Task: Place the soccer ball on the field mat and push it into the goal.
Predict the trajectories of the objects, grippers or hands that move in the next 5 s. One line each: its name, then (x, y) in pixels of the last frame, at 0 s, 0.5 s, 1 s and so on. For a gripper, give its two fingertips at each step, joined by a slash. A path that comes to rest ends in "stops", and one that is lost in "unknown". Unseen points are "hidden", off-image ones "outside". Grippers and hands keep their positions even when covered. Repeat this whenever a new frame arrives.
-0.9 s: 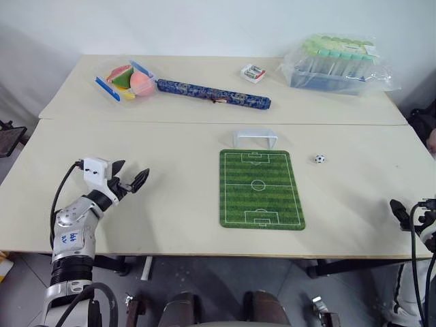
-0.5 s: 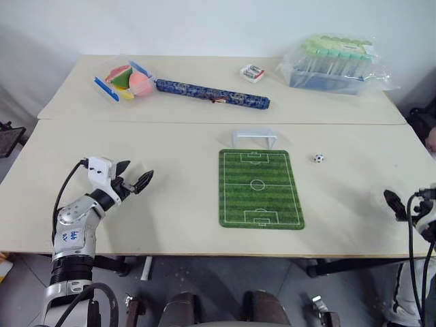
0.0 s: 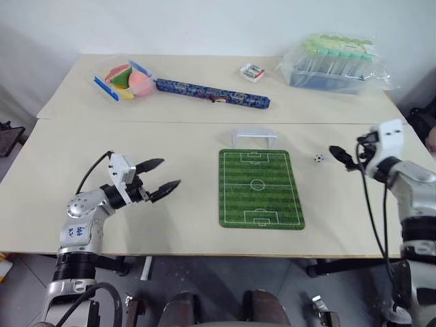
small soccer ball: (320, 159) (317, 157) hidden (267, 196) (262, 205) (258, 211) (258, 211) (258, 211) (254, 188) (247, 150) (241, 134)
left gripper: (164, 159)/(181, 180) (173, 179)/(180, 207) (160, 194)/(163, 225) (153, 195)/(158, 225) (150, 199)/(155, 229) (149, 202)/(154, 233) (150, 199)/(155, 230) (154, 194)/(158, 225) (154, 192)/(158, 223) (155, 183)/(160, 213) (151, 168)/(160, 194)
right gripper: (329, 146)/(360, 140) (305, 157)/(327, 147) (302, 157)/(310, 151) (272, 189)/(274, 179) (255, 211)/(255, 201) (251, 221)/(249, 206) (249, 218)/(246, 199) (254, 220)/(253, 214) (253, 195)/(253, 192) (270, 160)/(269, 157) (300, 170)/(308, 156)

